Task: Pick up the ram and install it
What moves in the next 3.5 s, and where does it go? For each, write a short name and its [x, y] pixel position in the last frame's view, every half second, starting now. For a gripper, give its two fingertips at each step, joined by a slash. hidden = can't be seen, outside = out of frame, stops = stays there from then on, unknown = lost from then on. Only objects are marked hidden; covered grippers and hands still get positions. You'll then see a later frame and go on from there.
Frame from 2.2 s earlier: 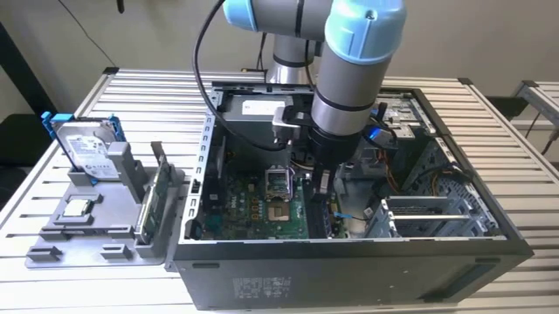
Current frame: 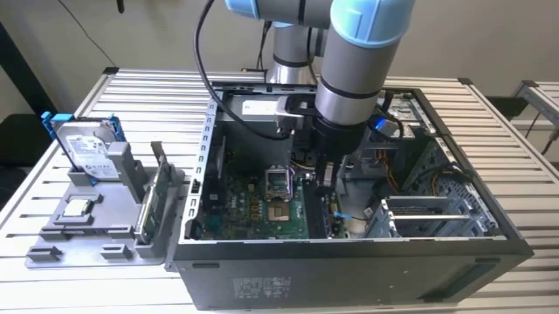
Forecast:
gripper: [320, 183]/[320, 194] [320, 187]/[320, 189] [320, 187]/[320, 187] [326, 188]/[325, 188] [325, 190]/[325, 191] stops

